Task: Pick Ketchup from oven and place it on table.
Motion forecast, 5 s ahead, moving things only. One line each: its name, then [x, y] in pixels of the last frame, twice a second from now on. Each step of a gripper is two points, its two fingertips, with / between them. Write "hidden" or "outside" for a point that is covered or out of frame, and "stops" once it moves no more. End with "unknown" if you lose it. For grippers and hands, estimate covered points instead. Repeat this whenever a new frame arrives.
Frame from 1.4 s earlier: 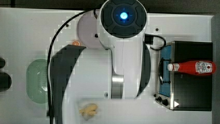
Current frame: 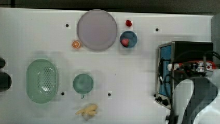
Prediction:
red ketchup bottle: [194, 67] [194, 67] [194, 67] [193, 67] [193, 67] [195, 62] [197, 60] hidden hidden hidden hidden
gripper: [185, 92]/[183, 71] [210, 85]/[210, 65] [205, 79]/[206, 61] [199, 77]/[201, 61] [200, 74]/[202, 62] [201, 75]/[201, 60] [194, 65]/[191, 48] [138, 59]/[129, 44] [111, 69]/[102, 59] [117, 71]/[111, 62] [122, 81]/[115, 70]

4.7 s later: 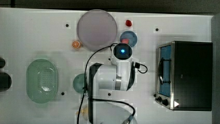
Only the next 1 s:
gripper: [121, 75]/[116, 65] [120, 80]/[113, 68] [118, 64]/[109, 48]

